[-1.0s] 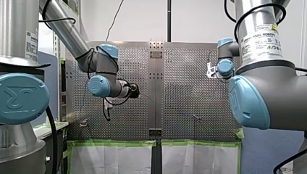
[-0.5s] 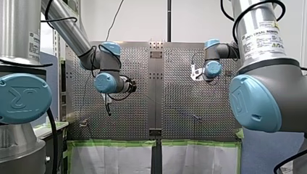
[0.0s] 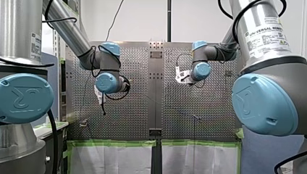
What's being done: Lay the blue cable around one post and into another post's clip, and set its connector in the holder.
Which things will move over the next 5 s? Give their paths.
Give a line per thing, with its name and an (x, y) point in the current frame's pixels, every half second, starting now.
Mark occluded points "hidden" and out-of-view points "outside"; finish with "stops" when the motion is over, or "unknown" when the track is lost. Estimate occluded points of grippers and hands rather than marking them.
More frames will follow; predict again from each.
robot's left gripper: (127, 86) (121, 86) (118, 89) (119, 87) (118, 88) stops
robot's right gripper: (190, 81) (177, 85) (178, 87) (178, 90) (173, 93) (170, 93) stops

